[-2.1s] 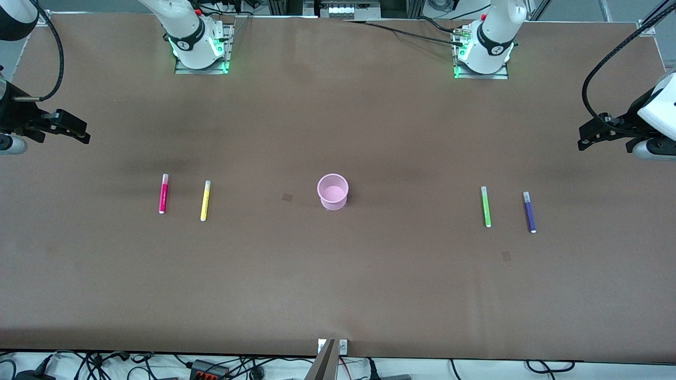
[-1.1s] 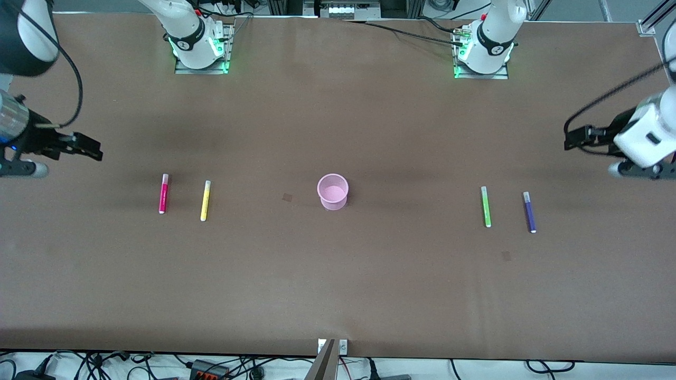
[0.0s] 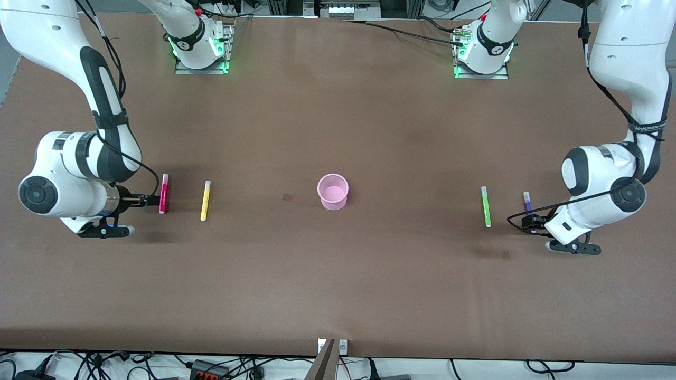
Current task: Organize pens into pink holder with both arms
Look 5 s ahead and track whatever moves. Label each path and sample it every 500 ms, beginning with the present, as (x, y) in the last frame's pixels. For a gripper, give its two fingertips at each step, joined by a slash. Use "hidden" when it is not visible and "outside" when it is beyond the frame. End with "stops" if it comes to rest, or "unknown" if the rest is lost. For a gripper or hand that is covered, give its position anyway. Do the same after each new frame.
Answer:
pink pen: (164, 194) (164, 194) (164, 194) (164, 194) (159, 195) (154, 196) (150, 197) (174, 200) (198, 204) (220, 208) (221, 209)
purple pen: (529, 212) (529, 212) (529, 212) (530, 212) (489, 204) (447, 197) (407, 190) (378, 188) (349, 186) (324, 184) (327, 187)
robot's left gripper: (525, 228)/(553, 231) (522, 227)/(539, 229) (523, 226)/(537, 228) (528, 227)/(533, 228) (526, 229)/(532, 230) (478, 207)/(484, 210) (396, 193)/(400, 198) (341, 185)/(341, 192) (312, 180)/(311, 185) stops
robot's right gripper: (124, 201)/(154, 202) (134, 204)/(163, 204) (144, 203)/(167, 203) (150, 203)/(167, 203) (157, 204)/(163, 204) (153, 208)/(158, 207) (148, 208)/(153, 206) (198, 207)/(202, 203) (218, 212)/(221, 207) (228, 212)/(231, 207) (230, 212)/(233, 207)

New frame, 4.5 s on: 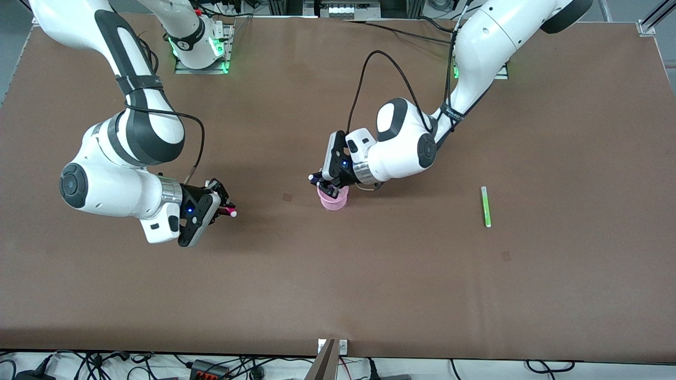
pink pen: (220, 208) (221, 208) (223, 209) (243, 205) (290, 187) (314, 186) (337, 185) (345, 186) (345, 187) hidden hidden
robot's left gripper: (313, 177)/(312, 182) (316, 178)/(314, 184) (321, 174)/(316, 193) (343, 171)/(336, 201) (397, 173)/(391, 204) (462, 179)/(466, 212) (521, 192)/(548, 221) (551, 181)/(592, 192) (575, 157)/(619, 159) (577, 153)/(620, 155) (576, 148)/(619, 149)
robot's right gripper: (228, 212)/(231, 207) (230, 212)/(233, 207) (231, 212)/(234, 207) (251, 208)/(254, 203) (300, 192)/(302, 186) (342, 187)/(343, 180) (350, 189)/(351, 183) (358, 187)/(359, 181) (354, 189)/(355, 184) (351, 192)/(352, 186) (345, 196)/(346, 191)

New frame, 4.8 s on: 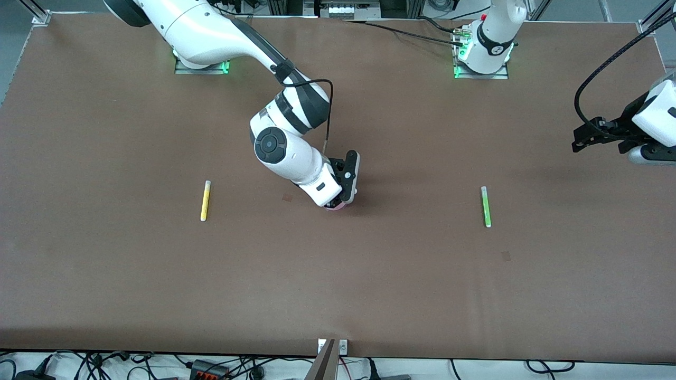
robot's right gripper: (346, 195)/(347, 190) (346, 198)/(346, 192) (345, 198)/(346, 193) (345, 199)/(347, 193) (345, 206)/(354, 180) (315, 196)/(337, 170) (242, 190)/(273, 178) (207, 180)/(244, 176) (136, 179)/(176, 183) (87, 169)/(129, 176) (53, 168)/(96, 173)

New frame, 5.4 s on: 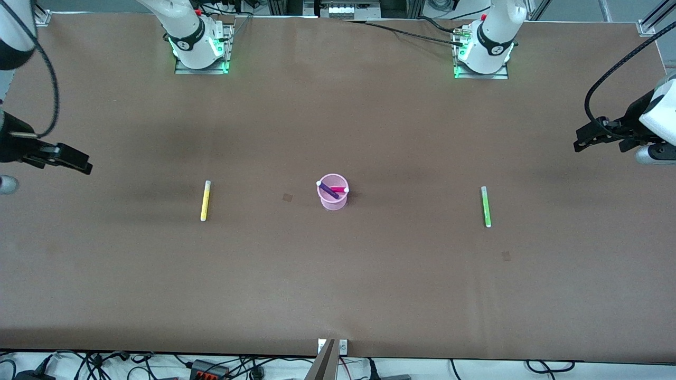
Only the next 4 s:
robot's right gripper: (44, 164)/(86, 169) (34, 149)/(76, 152) (49, 130)/(90, 131) (52, 129)/(93, 130) stops

